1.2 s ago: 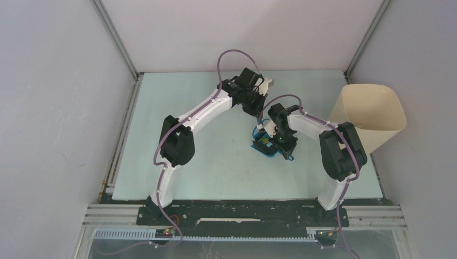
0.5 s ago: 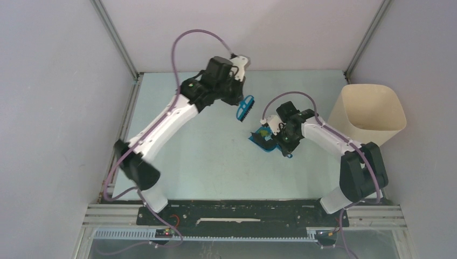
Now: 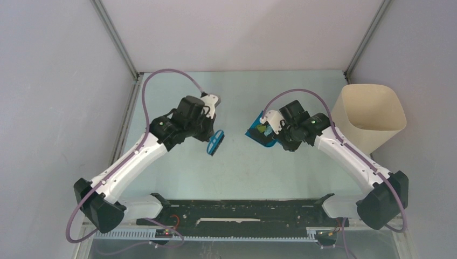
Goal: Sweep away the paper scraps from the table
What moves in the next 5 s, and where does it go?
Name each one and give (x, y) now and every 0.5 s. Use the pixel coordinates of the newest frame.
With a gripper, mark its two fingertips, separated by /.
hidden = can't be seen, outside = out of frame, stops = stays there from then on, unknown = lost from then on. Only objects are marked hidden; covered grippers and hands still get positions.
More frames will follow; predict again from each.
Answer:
blue hand brush: (214, 142) (213, 145) (212, 149) (212, 151) (213, 153) (213, 155) stops
blue dustpan: (264, 132) (272, 123) (279, 115) (314, 101) (361, 96) (386, 97) (401, 91) (409, 86) (402, 81) (324, 65) (280, 130)
green paper scrap: (261, 128) (268, 120) (275, 113) (311, 97) (360, 92) (385, 93) (361, 110) hidden hidden hidden hidden
light blue paper scrap: (268, 132) (275, 123) (283, 115) (319, 101) (366, 97) hidden (369, 107) hidden hidden hidden hidden
black paper scrap: (258, 135) (265, 127) (272, 118) (307, 104) (354, 97) (377, 98) hidden hidden hidden hidden hidden
robot's left gripper: (213, 133)/(213, 133) (208, 141)/(208, 141) (210, 141)/(210, 141) (211, 143)/(211, 143) (212, 145)/(212, 145) stops
robot's right gripper: (286, 147)/(287, 146) (292, 148)/(293, 146) (299, 142)/(300, 140) (325, 115)/(327, 114) (376, 119)/(378, 118) (410, 123)/(413, 122) (422, 116)/(424, 114) (432, 105)/(434, 103) (428, 106)/(430, 104) (351, 81)/(353, 79) (294, 150)/(294, 149)

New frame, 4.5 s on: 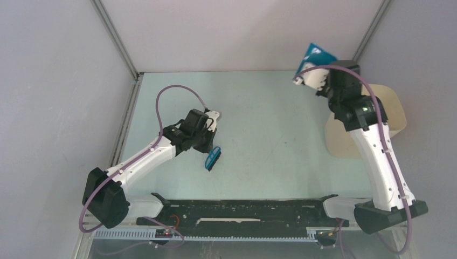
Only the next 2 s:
blue hand brush: (212, 157) (211, 157) (220, 154) (226, 154) (227, 156)
blue dustpan: (317, 64) (277, 135) (265, 155) stops
robot's left gripper: (212, 148)/(212, 148) (211, 147)/(211, 147) (218, 138)/(218, 138) (212, 148)/(218, 146) (186, 126)/(206, 124)
robot's right gripper: (346, 82)/(347, 81) (293, 153)/(294, 152) (286, 167)/(286, 166) (282, 168)/(289, 152) (288, 127)/(306, 118)

